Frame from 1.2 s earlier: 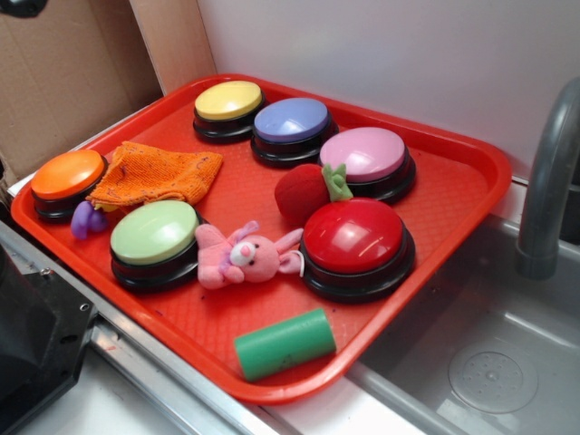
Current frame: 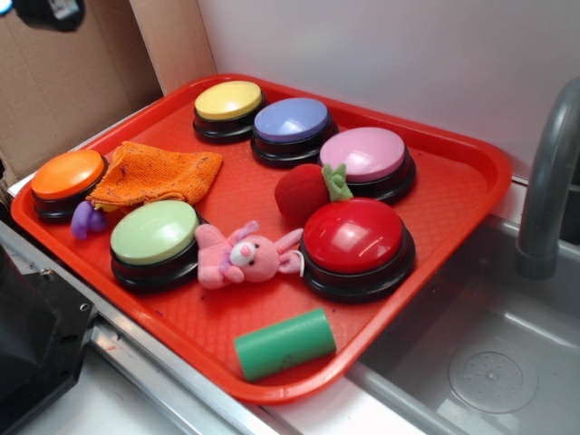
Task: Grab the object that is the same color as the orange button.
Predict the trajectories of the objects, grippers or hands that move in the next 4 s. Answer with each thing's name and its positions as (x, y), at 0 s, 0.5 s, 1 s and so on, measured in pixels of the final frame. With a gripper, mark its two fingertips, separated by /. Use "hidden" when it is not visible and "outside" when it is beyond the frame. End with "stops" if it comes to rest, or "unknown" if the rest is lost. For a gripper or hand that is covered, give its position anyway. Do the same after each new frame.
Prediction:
orange cloth: (155, 175) (155, 175) (155, 175) (155, 175) (155, 177) (155, 171) (160, 132) (165, 94) (168, 71)
robot's right gripper: (6, 18)/(65, 28) (40, 85)/(104, 96) (66, 137)/(130, 149) (88, 158)/(148, 168) (102, 171)/(159, 181) (114, 175)/(148, 181) (125, 171)/(142, 174) (125, 97)/(142, 101) (171, 1)/(188, 2)

